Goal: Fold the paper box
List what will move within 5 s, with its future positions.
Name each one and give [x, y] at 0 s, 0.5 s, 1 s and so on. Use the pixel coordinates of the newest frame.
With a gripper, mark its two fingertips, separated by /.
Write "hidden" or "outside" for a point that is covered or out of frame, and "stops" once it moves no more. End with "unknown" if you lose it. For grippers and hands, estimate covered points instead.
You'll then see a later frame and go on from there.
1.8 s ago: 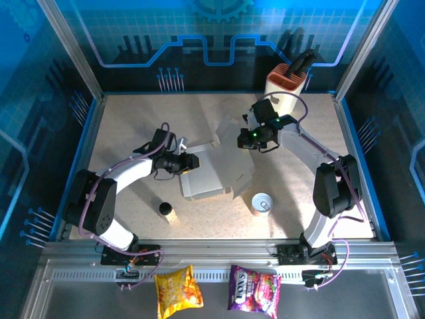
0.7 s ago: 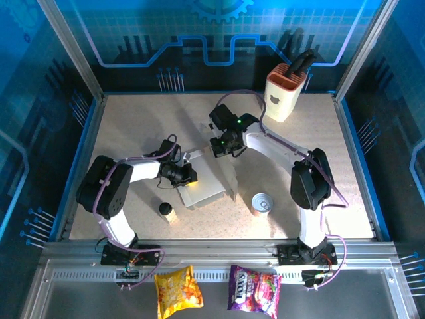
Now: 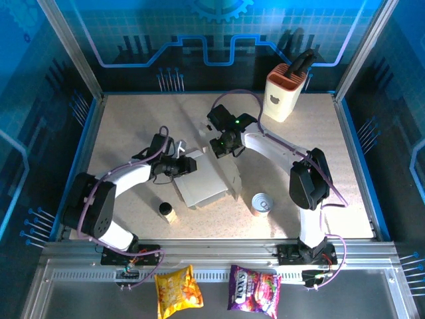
white and yellow paper box: [209, 170] [216, 169] [224, 173] [227, 177] [224, 178] [219, 178] [215, 179] [216, 179] [216, 180] [218, 180] [214, 179]
robot's left gripper: [193, 170]/[197, 168] [187, 148]/[195, 149] [187, 144]/[198, 147] [196, 146]/[205, 152] [202, 150]/[205, 154] [200, 153]/[205, 156] [198, 154]/[203, 156] [198, 154]/[200, 155] [199, 155]/[200, 156] [198, 156]/[201, 157] [195, 155]/[200, 157]
robot's right gripper: [220, 151]/[221, 151] [224, 147]/[225, 146] [228, 149]/[229, 148] [231, 152]/[231, 151] [229, 149]/[230, 149] [223, 154]/[224, 153] [219, 154]/[220, 154] [219, 155]/[220, 152] [223, 157]/[226, 153] [228, 159]/[229, 158] [225, 158]/[226, 157]

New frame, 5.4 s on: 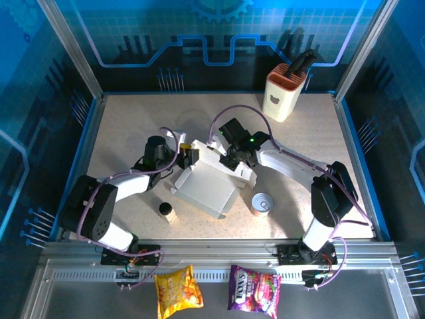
robot's left gripper: [191, 147]/[199, 151] [185, 134]/[196, 135] [190, 140]/[200, 138] [191, 143]/[200, 141] [192, 144]/[199, 143] [192, 150]/[199, 148] [193, 151]/[200, 149] [193, 151]/[200, 149] [193, 152]/[200, 150] [190, 153]/[199, 151] [175, 151]/[186, 149]
robot's right gripper: [225, 158]/[226, 157] [225, 158]/[225, 157] [225, 158]/[225, 157] [225, 158]/[226, 157] [225, 161]/[227, 157] [220, 165]/[225, 156] [215, 152]/[224, 144] [216, 152]/[221, 150] [215, 157]/[219, 155] [214, 159]/[216, 158] [213, 160]/[216, 159]

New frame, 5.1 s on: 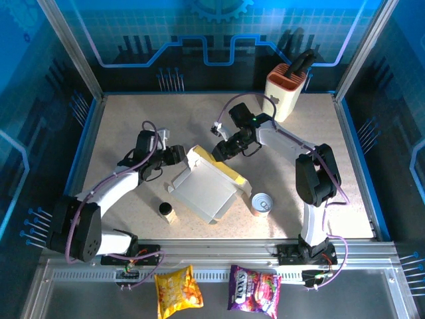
robot's left gripper: [173, 153]/[183, 151] [181, 165]/[190, 164] [191, 159]/[199, 161] [198, 159]/[199, 160] [198, 159]/[201, 160] [194, 155]/[202, 158] [202, 156]/[204, 158] [203, 155]/[206, 157] [200, 151]/[208, 156] [205, 155]/[208, 158] [205, 154]/[209, 158]

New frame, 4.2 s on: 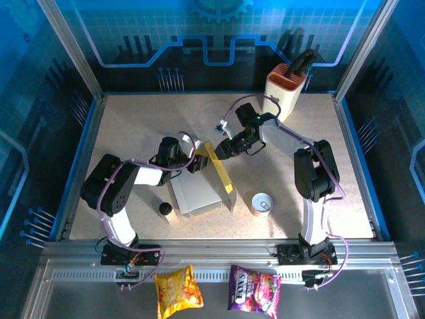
white and yellow paper box: [203, 180] [203, 181] [202, 181] [202, 181] [202, 181] [201, 181] [201, 182] [200, 182] [199, 183] [198, 185] [201, 191]
robot's left gripper: [202, 153]/[208, 158] [206, 155]/[209, 158] [203, 150]/[209, 156] [199, 146]/[207, 155] [176, 132]/[186, 141] [184, 127]/[190, 137] [198, 140]/[200, 152] [204, 145]/[205, 155] [209, 150]/[209, 158] [208, 152]/[210, 159] [211, 156]/[215, 163]

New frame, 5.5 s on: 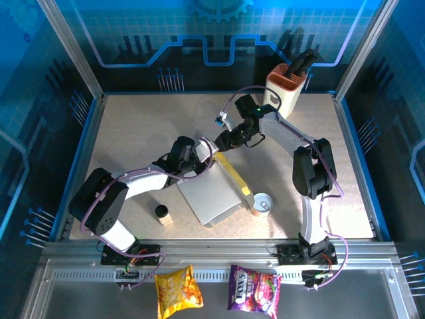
white and yellow paper box: [214, 188] [216, 182] [220, 172] [221, 173] [222, 175] [223, 176] [223, 176] [222, 176] [221, 177] [218, 178] [215, 179]
robot's left gripper: [211, 154]/[214, 158] [211, 148]/[211, 149] [207, 140]/[207, 140] [208, 141]/[209, 142] [208, 147]/[211, 149] [199, 148]/[210, 155] [180, 137]/[194, 141] [192, 149]/[203, 153] [203, 155]/[210, 159] [203, 153]/[208, 157] [199, 152]/[206, 157]
robot's right gripper: [214, 151]/[218, 150] [220, 140]/[226, 138] [228, 134]/[234, 133] [227, 145]/[232, 145] [227, 150]/[230, 150] [226, 152]/[229, 151] [226, 152]/[229, 152] [226, 152]/[229, 152] [224, 153]/[227, 153] [221, 154]/[223, 155] [219, 157]/[221, 157]

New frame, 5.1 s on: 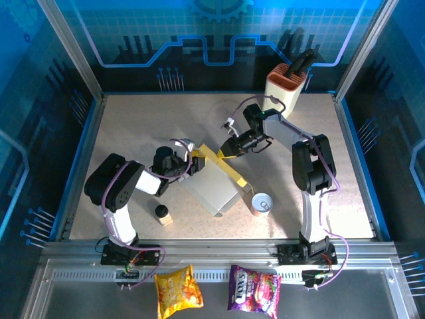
white and yellow paper box: [214, 179] [214, 179] [213, 178] [211, 177] [208, 177] [204, 183] [199, 188] stops
robot's left gripper: [199, 152]/[206, 157] [200, 152]/[203, 154] [199, 148]/[207, 153] [202, 146]/[204, 147] [192, 147]/[193, 147] [190, 159]/[191, 159] [190, 161]/[191, 161] [189, 162]/[192, 162] [185, 157]/[195, 159] [172, 139]/[185, 145] [183, 143]/[191, 153]
robot's right gripper: [218, 157]/[220, 158] [218, 158]/[220, 158] [218, 157]/[221, 158] [222, 151]/[227, 151] [219, 147]/[226, 146] [214, 151]/[220, 150] [205, 162]/[212, 161] [206, 166]/[212, 165] [211, 161]/[216, 161] stops

